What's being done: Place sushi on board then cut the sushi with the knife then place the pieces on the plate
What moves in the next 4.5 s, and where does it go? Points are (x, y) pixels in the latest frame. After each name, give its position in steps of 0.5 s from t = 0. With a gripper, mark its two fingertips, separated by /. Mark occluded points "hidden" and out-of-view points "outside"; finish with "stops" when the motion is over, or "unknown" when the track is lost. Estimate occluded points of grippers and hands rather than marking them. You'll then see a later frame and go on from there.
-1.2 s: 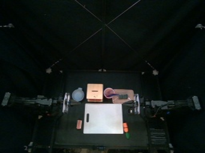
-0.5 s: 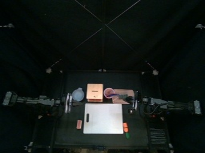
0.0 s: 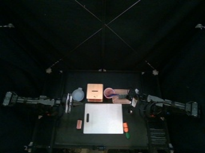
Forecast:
dark green sushi roll: (123, 96) (123, 96) (123, 96) (123, 96) (123, 96) (123, 96) (124, 95) (123, 98) (119, 105) (115, 112)
right gripper: (122, 100)/(125, 95) (120, 99)/(122, 93) (120, 99)/(122, 93) (121, 100)/(122, 94) (122, 99)/(123, 94) (122, 98)/(123, 95) (123, 96)/(124, 93) (122, 99)/(123, 96) (119, 106)/(119, 103) (117, 113)/(115, 110)

